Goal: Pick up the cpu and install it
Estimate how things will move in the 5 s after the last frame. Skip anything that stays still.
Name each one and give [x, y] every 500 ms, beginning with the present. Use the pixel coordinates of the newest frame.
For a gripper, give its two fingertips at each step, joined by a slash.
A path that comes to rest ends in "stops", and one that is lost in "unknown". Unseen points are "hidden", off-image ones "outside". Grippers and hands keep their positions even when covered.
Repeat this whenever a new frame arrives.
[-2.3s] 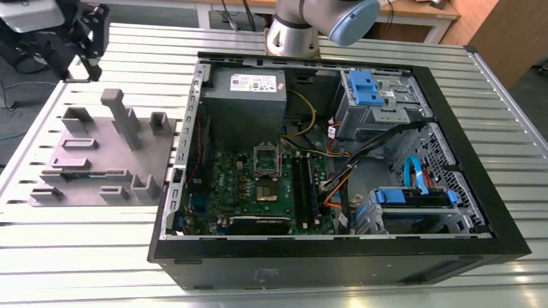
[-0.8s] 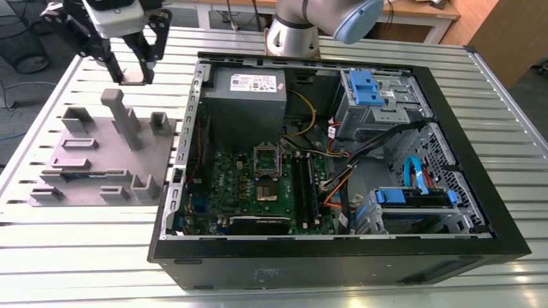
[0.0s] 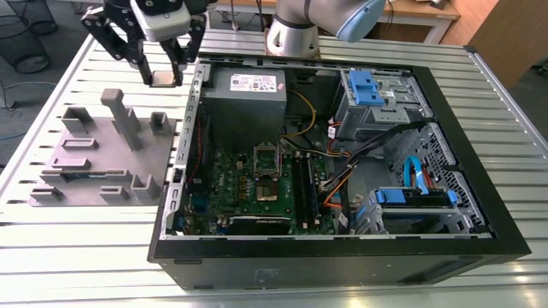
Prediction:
square silver CPU chip: [163, 79] [179, 80] [196, 80] [210, 82] [225, 83] [241, 84] [255, 84] [268, 85] [269, 87] [270, 91] [271, 97]
gripper: [176, 85]/[149, 84] [192, 85]/[166, 85] [208, 86]/[182, 86] [224, 87]/[198, 87] [239, 88]/[214, 88] [255, 89]/[229, 88] [270, 89]/[245, 89] [282, 89]/[257, 89] [282, 90]/[257, 89] [284, 94]/[258, 94] [285, 100]/[260, 100]

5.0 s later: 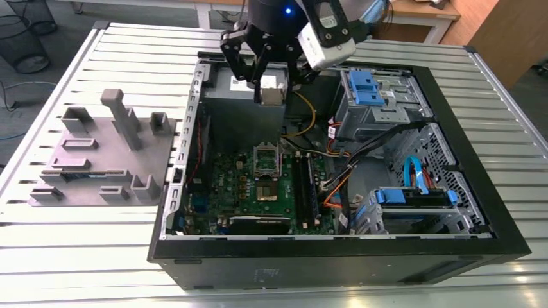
square silver CPU chip: [271, 97] [273, 103] [273, 111] [273, 120] [273, 127] [274, 134] [274, 140] [275, 145] [275, 150] [276, 154] [276, 155]
gripper: [285, 100]/[260, 100] [287, 106]/[261, 106] [288, 113]/[261, 113] [288, 122]/[262, 122] [288, 130]/[262, 130] [289, 138]/[262, 138] [289, 145]/[263, 145] [290, 149]/[264, 149] [290, 155]/[265, 154] [291, 159]/[266, 159] [291, 161]/[266, 160]

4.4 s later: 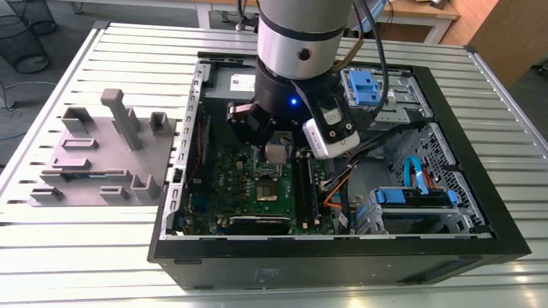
square silver CPU chip: [276, 154] [276, 155] [276, 157] [276, 161] [276, 165] [276, 169] [275, 173] [274, 176] [274, 179] stops
gripper: [291, 159]/[266, 158] [291, 161]/[266, 160] [291, 161]/[266, 161] [291, 165]/[266, 165] [290, 170]/[266, 169] [290, 174]/[266, 174] [290, 178]/[266, 178] [289, 181]/[266, 181] [289, 184]/[266, 184] stops

